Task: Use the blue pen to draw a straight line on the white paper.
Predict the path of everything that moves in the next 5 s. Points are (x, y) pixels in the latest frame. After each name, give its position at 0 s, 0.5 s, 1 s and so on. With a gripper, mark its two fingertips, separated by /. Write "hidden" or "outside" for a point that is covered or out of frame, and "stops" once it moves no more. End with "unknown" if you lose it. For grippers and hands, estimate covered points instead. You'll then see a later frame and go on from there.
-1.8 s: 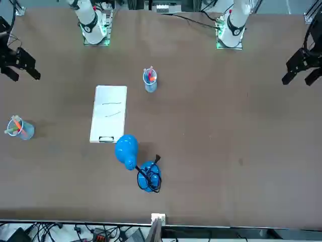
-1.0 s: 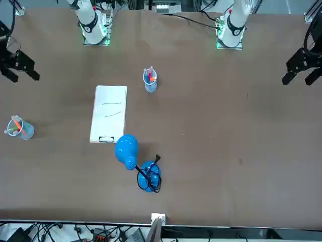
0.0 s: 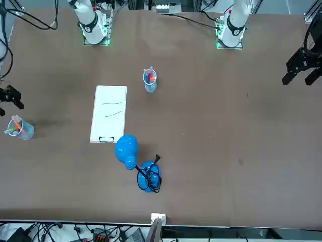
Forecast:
blue pen: (21, 126) (21, 126) (21, 126) (21, 126) (21, 126) (21, 126) (21, 126) (22, 126) (21, 126) (15, 125) (9, 120)
left gripper: (3, 115)/(22, 108) (5, 119)/(23, 111) (10, 124)/(26, 114) (13, 125)/(27, 116) (14, 126)/(27, 117) (15, 126)/(27, 119) (16, 126)/(27, 120) (18, 126)/(26, 121) (17, 126)/(23, 122) (15, 127)/(21, 124) outside

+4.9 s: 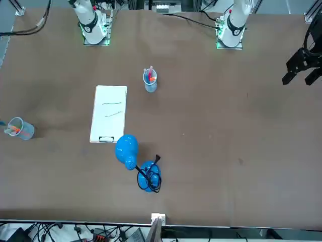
blue pen: (2, 123) (31, 111) (60, 100) (78, 100) (96, 99) (98, 97) (101, 94) (103, 93) (105, 92) (108, 91) (111, 91)
left gripper: outside outside (56, 102)/(61, 100) (75, 102)/(79, 100) (94, 101)/(97, 99) (97, 98)/(100, 96) (100, 96)/(103, 93) (102, 94)/(106, 91) (104, 93)/(108, 91) (107, 92)/(111, 90) (110, 92)/(114, 90)

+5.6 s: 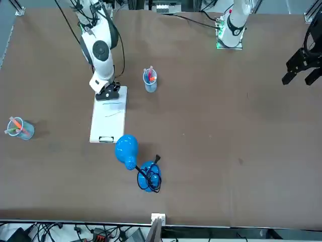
blue pen: (115, 90) (120, 88) (126, 86) (116, 81) (96, 78) (68, 83) (49, 88) (26, 101) (16, 110) (12, 117) (12, 123)
left gripper: (114, 91)/(118, 89) (119, 89)/(123, 87) (125, 87)/(129, 86) (115, 82)/(119, 81) (96, 80)/(101, 78) (69, 86)/(74, 83) (51, 93)/(54, 90) (22, 107)/(29, 104) (11, 115)/(19, 113) (6, 121)/(14, 118) (4, 125)/(13, 122)

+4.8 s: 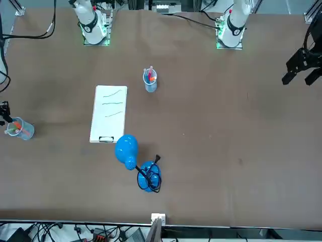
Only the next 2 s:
blue pen: (10, 120) (14, 125) (17, 128) stops
left gripper: (4, 124)/(12, 121) (4, 126)/(15, 122) (5, 127)/(18, 122) (3, 123)/(21, 118) (3, 119)/(24, 114)

